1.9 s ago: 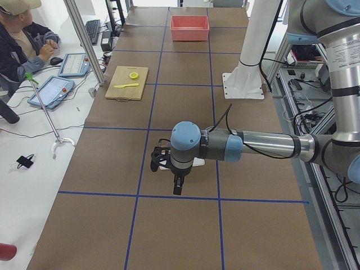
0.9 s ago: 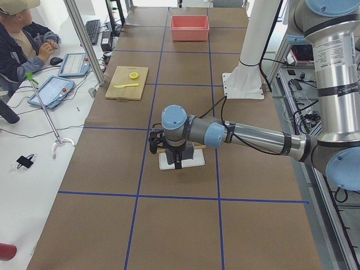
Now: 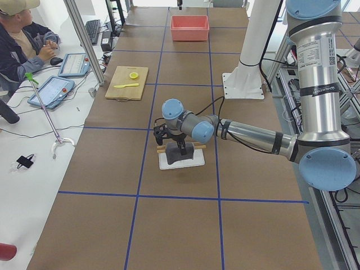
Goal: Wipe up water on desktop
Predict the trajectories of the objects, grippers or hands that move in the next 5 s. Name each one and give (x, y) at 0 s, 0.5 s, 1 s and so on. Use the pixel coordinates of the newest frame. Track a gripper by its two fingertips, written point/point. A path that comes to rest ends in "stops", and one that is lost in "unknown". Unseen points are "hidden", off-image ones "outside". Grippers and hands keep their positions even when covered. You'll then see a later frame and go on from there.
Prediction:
dark gray cloth: (180, 152) (180, 152) (180, 152) (180, 152) (180, 152) (181, 151) (181, 150) (182, 147) (181, 139) (170, 115) (159, 91)
robot's left gripper: (183, 154)/(179, 138) (183, 155)/(179, 141) (183, 153)/(180, 143) (184, 152)/(182, 144) (184, 150)/(183, 146) (184, 148)/(184, 145) (185, 148)/(184, 144) (186, 146)/(186, 145) (185, 134)/(185, 133) (173, 114)/(173, 113) (161, 84)/(161, 83)
robot's right gripper: (181, 10)/(179, 6) (181, 11)/(179, 7) (180, 11)/(178, 8) (180, 11)/(178, 8) (180, 11)/(178, 8) (180, 12)/(178, 8) (180, 12)/(178, 8) (180, 12)/(178, 8) (179, 11)/(177, 8) (176, 11)/(174, 8) (169, 15)/(166, 11)

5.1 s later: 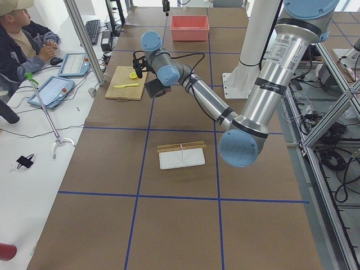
dark gray cloth: (157, 88) (161, 77) (163, 70) (160, 68) (159, 63) (161, 59) (164, 57) (169, 55) (173, 54) (176, 54) (178, 51)
robot's left gripper: (161, 80)/(160, 80) (162, 65)/(162, 64) (166, 61)/(166, 60) (161, 60)/(161, 60) (158, 53)/(158, 53) (161, 49)/(160, 49) (166, 48)/(166, 47) (170, 46)/(170, 46) (173, 45)/(173, 44) (174, 45)/(173, 44) (173, 47)/(169, 43)
robot's right gripper: (168, 16)/(165, 12) (163, 26)/(160, 21) (163, 29)/(160, 25) (168, 33)/(163, 29) (172, 39)/(165, 35) (180, 48)/(172, 44) (184, 51)/(176, 48) (183, 51)/(175, 47) (184, 51)/(176, 48) (181, 50)/(180, 50) (181, 48)/(181, 48)

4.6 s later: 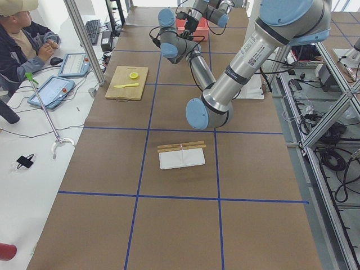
dark gray cloth: (177, 53) (179, 50) (181, 46) (187, 45) (195, 46) (196, 54) (198, 64) (199, 67) (195, 53) (195, 56) (197, 67)
robot's left gripper: (174, 45)/(173, 44) (171, 49)/(164, 42) (157, 63)/(147, 51) (142, 87)/(134, 73) (132, 125)/(130, 109) (131, 134)/(130, 118) (134, 135)/(132, 119) (138, 135)/(136, 118) stops
robot's right gripper: (180, 50)/(180, 50) (181, 47)/(181, 47) (184, 43)/(184, 43) (191, 42)/(191, 42) (198, 44)/(198, 43) (197, 50)/(197, 49) (201, 65)/(201, 65) (199, 64)/(199, 64) (196, 46)/(196, 46) (196, 48)/(196, 48) (199, 70)/(199, 70)

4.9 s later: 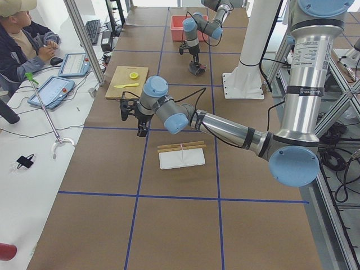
dark gray cloth: (197, 68) (197, 62) (196, 56) (195, 48) (192, 31) (193, 23) (193, 14) (194, 19) (194, 26) stops
robot's left gripper: (139, 134)/(137, 118) (140, 134)/(138, 117) (142, 135)/(140, 118) (144, 135)/(142, 118) (144, 134)/(142, 117) (144, 133)/(142, 116) (144, 132)/(142, 114) (144, 132)/(142, 115) (144, 147)/(146, 130) (149, 174)/(154, 156) (159, 189)/(163, 169)
robot's right gripper: (199, 67)/(199, 67) (199, 78)/(199, 78) (199, 59)/(199, 58) (198, 46)/(198, 46) (194, 26)/(194, 26) (193, 8)/(193, 8) (195, 7)/(195, 7) (195, 10)/(194, 6) (189, 9)/(186, 3) (179, 6)/(178, 0) (178, 5)/(179, 0)

